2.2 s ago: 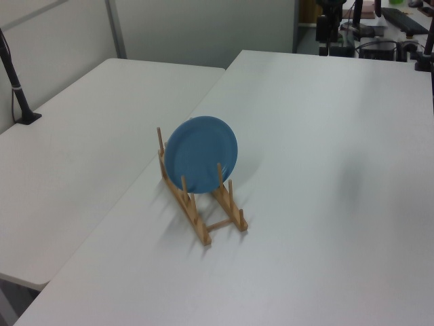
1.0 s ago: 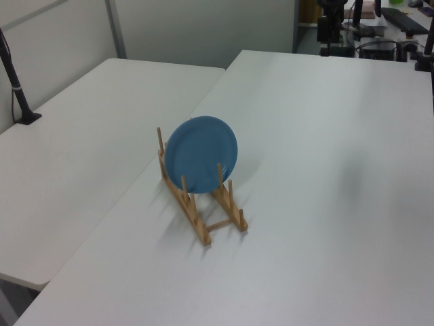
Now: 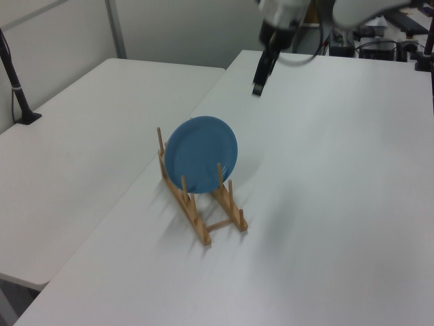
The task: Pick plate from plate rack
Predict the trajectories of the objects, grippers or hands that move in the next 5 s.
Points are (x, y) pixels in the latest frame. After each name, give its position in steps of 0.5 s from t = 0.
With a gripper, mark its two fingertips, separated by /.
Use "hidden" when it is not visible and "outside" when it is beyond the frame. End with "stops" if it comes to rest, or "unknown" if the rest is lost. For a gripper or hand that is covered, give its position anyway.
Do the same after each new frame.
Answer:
blue plate: (201, 155) (201, 155) (201, 155) (200, 156) (195, 159) (191, 155) (184, 145) (188, 132) (203, 124) (236, 129) (282, 152)
wooden plate rack: (200, 185) (200, 185) (200, 185) (200, 185) (200, 185) (196, 185) (191, 185) stops
gripper: (266, 75)/(257, 94) (238, 109)/(226, 131) (226, 114)/(217, 129) (221, 119)/(214, 129) (217, 119)/(211, 129) (215, 120)/(212, 125) (214, 116)/(213, 117) (216, 102)/(216, 102) (229, 87)/(228, 88) (253, 85)/(253, 86) (287, 86)/(287, 86)

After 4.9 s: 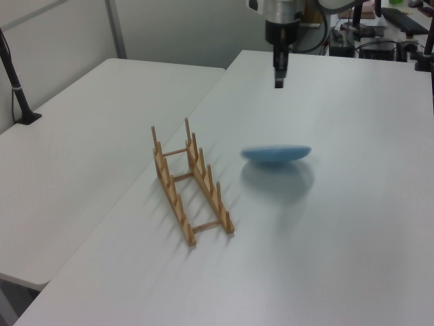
blue plate: (276, 153) (281, 151) (279, 151) (283, 154) (282, 153) (282, 155) (284, 157) (291, 160) (304, 167) stops
gripper: (279, 86)/(279, 87) (298, 93)/(298, 93) (302, 102)/(304, 110) (296, 115)/(295, 133) (287, 143)/(285, 161) (287, 147)/(285, 166) (296, 149)/(295, 168) (313, 153)/(315, 173) (324, 161)/(328, 181) (317, 131)/(319, 151) (325, 73)/(318, 90)

